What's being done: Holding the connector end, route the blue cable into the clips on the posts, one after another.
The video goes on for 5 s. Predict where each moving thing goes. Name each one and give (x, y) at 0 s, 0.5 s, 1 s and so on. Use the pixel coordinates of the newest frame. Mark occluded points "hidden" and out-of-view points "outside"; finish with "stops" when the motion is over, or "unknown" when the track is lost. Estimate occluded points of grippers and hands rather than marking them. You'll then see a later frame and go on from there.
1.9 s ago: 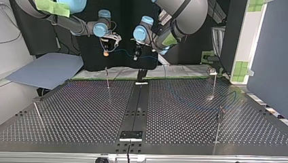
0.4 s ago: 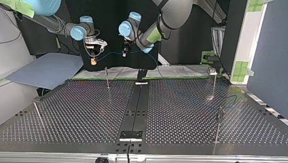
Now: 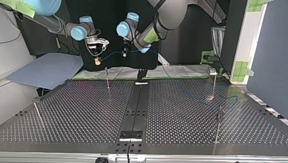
blue cable: (170, 79) (168, 80) (166, 81) (163, 84) (160, 84) (160, 85) (160, 86) stops
robot's left gripper: (125, 57) (124, 58) (124, 60) (123, 62) (119, 64) (123, 69) (119, 68) (118, 68) (117, 69) (118, 71) (118, 71)
robot's right gripper: (100, 62) (102, 66) (98, 65) (94, 62) (89, 64) (87, 67) (84, 69) (83, 71) stops

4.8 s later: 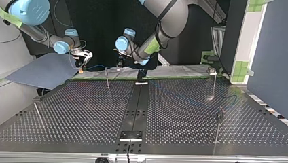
blue cable: (158, 86) (158, 87) (157, 87) (156, 88) (156, 89) (156, 88) (156, 88) (155, 87) (154, 88) stops
robot's left gripper: (118, 71) (116, 70) (119, 72) (117, 79) (117, 79) (116, 75) (112, 75) (116, 76) (117, 79) (119, 80) (115, 77)
robot's right gripper: (84, 71) (82, 72) (82, 74) (80, 76) (79, 78) (81, 78) (82, 78) (82, 79) (79, 79) (73, 79) (75, 79)

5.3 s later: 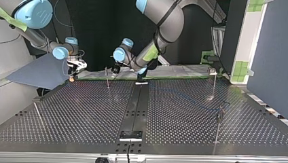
robot's left gripper: (113, 76) (109, 69) (110, 65) (109, 65) (110, 65) (107, 65) (108, 65) (110, 64) (111, 64) (112, 63) (105, 57)
robot's right gripper: (75, 79) (77, 79) (77, 79) (77, 78) (78, 79) (78, 79) (79, 79) stops

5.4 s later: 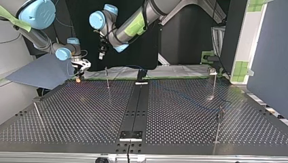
robot's left gripper: (102, 57) (105, 62) (115, 66) (119, 62) (124, 58) (130, 53) (138, 47) (144, 42) stops
robot's right gripper: (81, 80) (82, 80) (82, 79) (80, 82) (78, 83) (75, 86) (74, 89) (76, 85) stops

